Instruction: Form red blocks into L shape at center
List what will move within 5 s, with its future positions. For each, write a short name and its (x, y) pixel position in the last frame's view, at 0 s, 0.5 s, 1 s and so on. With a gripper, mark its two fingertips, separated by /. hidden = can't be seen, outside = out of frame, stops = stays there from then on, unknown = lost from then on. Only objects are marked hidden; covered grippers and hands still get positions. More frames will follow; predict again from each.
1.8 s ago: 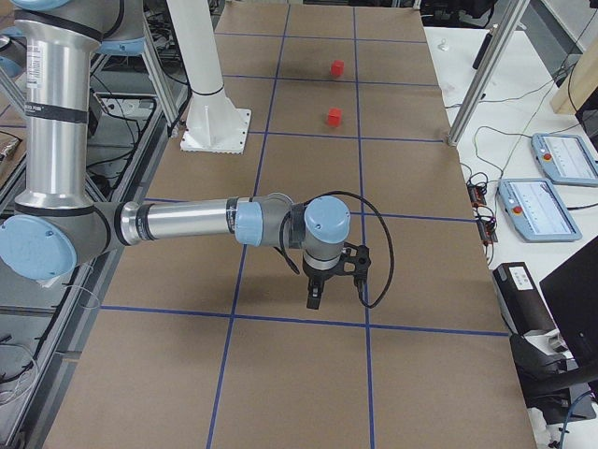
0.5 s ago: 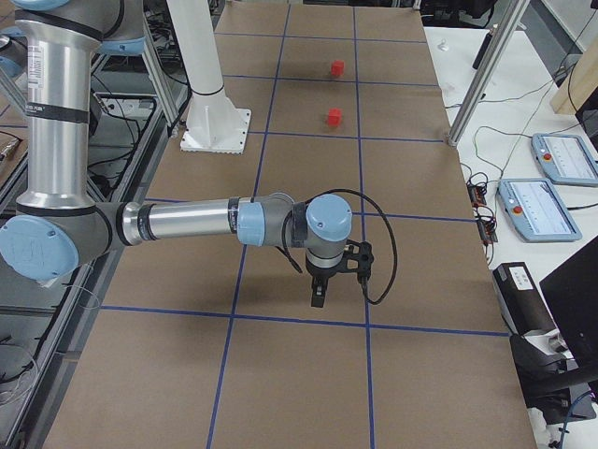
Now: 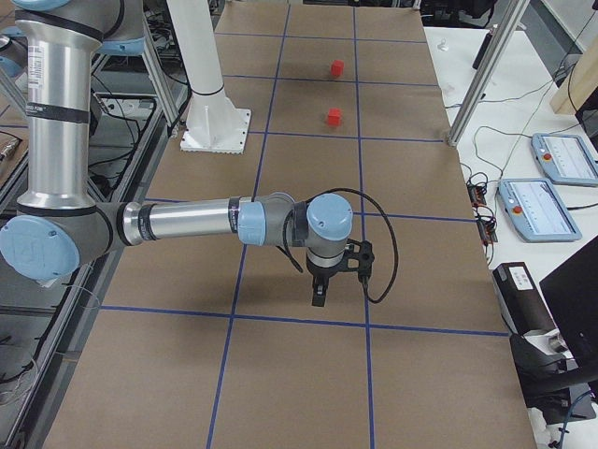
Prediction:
robot's left gripper: outside/(357, 7) (359, 21)/(356, 27) (351, 45)/(352, 51) (340, 71)/(340, 79) (335, 91)/(332, 101) (337, 97)/(333, 109) (336, 102)/(332, 113) (335, 105)/(331, 117) (333, 108)/(329, 121) (333, 112)/(329, 123) (334, 114)/(331, 122)

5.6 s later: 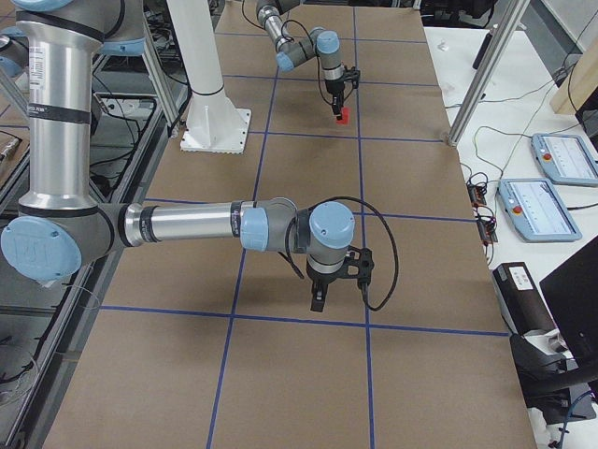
red cube: (342, 116) (349, 122) (348, 125) (346, 128) (345, 130) stops
robot's left gripper: (341, 113)/(339, 120) (348, 119)/(347, 127) (348, 121)/(348, 130) (345, 124)/(344, 132) (343, 126)/(342, 134) (342, 127)/(341, 135) (342, 122)/(341, 136) (349, 114)/(348, 128) (359, 92)/(358, 103) (365, 55)/(363, 64) (362, 37)/(358, 46)
robot's right gripper: (321, 271)/(317, 304) (321, 272)/(317, 304) (321, 272)/(317, 304) (321, 272)/(317, 304) (320, 273)/(316, 306) (320, 273)/(316, 306) (321, 272)/(317, 305) (337, 254)/(336, 286) (338, 230)/(343, 258) (335, 224)/(346, 249) (328, 224)/(340, 247)

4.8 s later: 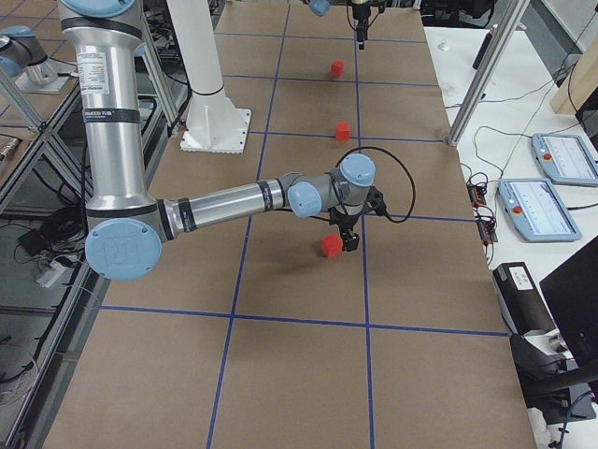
red cube: (330, 246) (330, 246) (330, 246) (330, 245) (330, 245) (333, 237) (338, 214) (331, 180) (324, 146) (320, 123) (323, 126)
robot's left gripper: (364, 42)/(361, 51) (360, 34)/(357, 44) (359, 33)/(356, 43) (359, 34)/(356, 43) (358, 34)/(355, 44) stops
robot's right gripper: (333, 225)/(345, 249) (324, 223)/(336, 245) (321, 231)/(333, 252) (322, 234)/(335, 255) (325, 234)/(337, 254) (328, 237)/(335, 249) (342, 208)/(349, 219) (343, 156)/(347, 167) (324, 126)/(325, 136) (320, 119)/(320, 127) (322, 123)/(322, 131)

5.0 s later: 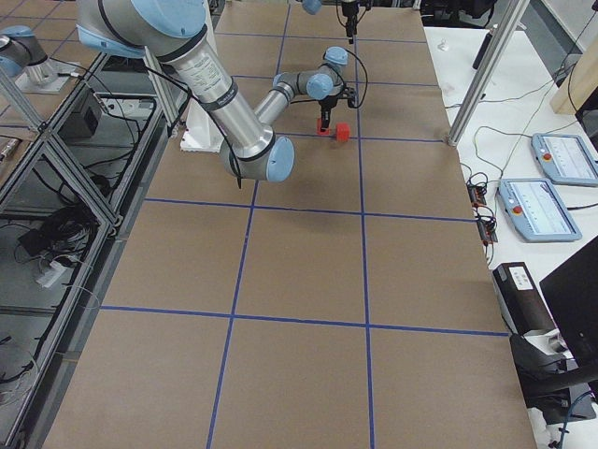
robot's left gripper: (353, 35)/(350, 44) (354, 36)/(350, 44) (354, 36)/(350, 45) (353, 36)/(350, 45) (353, 36)/(350, 45) (353, 36)/(350, 45) (353, 36)/(350, 45) (353, 36)/(350, 45) (353, 37)/(350, 45) (352, 38)/(351, 47) (348, 48)/(345, 57)
robot's right gripper: (322, 123)/(322, 131) (325, 127)/(326, 135) (326, 127)/(327, 135) (327, 125)/(327, 133) (329, 126)/(329, 134) (329, 126)/(330, 134) (330, 125)/(330, 134) (331, 125)/(331, 134) (332, 122)/(332, 134) (337, 114)/(338, 128) (345, 110)/(345, 125)

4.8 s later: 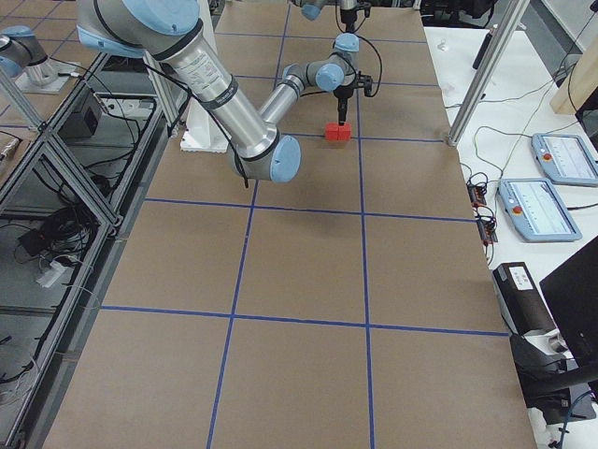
robot's left gripper: (351, 42)/(349, 51) (345, 54)/(342, 62) (343, 55)/(338, 65) (340, 58)/(335, 67) (339, 60)/(334, 69) (338, 62)/(333, 72) (339, 63)/(334, 73) (339, 66)/(335, 73) (340, 67)/(337, 73) (346, 69)/(346, 74) (349, 73)/(353, 78)
robot's right gripper: (341, 110)/(341, 125) (349, 113)/(348, 129) (350, 115)/(349, 131) (350, 115)/(349, 131) (350, 115)/(349, 131) (350, 115)/(349, 131) (350, 115)/(349, 132) (350, 118)/(349, 135) (350, 118)/(349, 135) (351, 119)/(350, 136) (356, 133)/(358, 150)

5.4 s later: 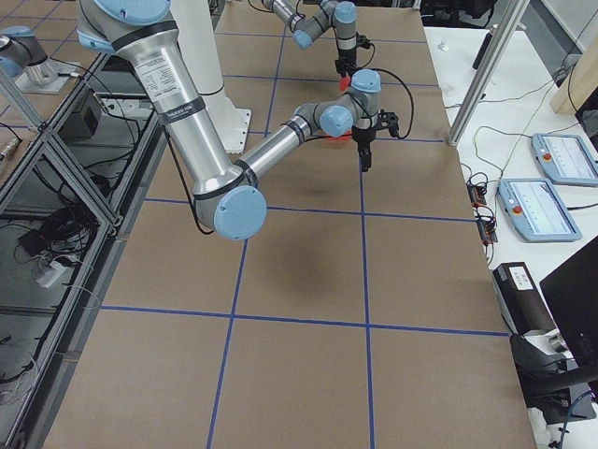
red cube: (346, 83) (347, 96) (348, 108) (346, 111) (344, 114) stops
robot's left gripper: (344, 84)/(352, 88) (339, 95)/(349, 99) (345, 108)/(356, 111) (343, 112)/(355, 114) (338, 116)/(350, 117) stops
robot's right gripper: (361, 152)/(365, 171) (359, 177)/(366, 196) (351, 187)/(360, 208) (345, 192)/(353, 214) (340, 190)/(348, 212) stops

